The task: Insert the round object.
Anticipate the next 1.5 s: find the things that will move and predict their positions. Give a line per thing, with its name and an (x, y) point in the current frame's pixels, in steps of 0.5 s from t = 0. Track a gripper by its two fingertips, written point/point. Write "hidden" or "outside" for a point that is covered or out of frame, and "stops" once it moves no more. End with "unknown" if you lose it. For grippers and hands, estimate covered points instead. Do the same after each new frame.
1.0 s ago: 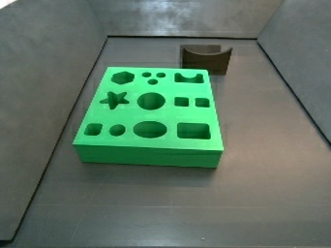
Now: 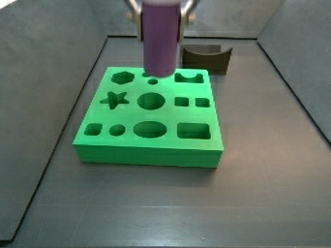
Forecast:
purple cylinder: (161, 36) (156, 59) (154, 77) (155, 89)
robot gripper: (141, 41)/(180, 42) (138, 63)/(173, 65) (138, 82)/(170, 84) (139, 95)/(171, 96)

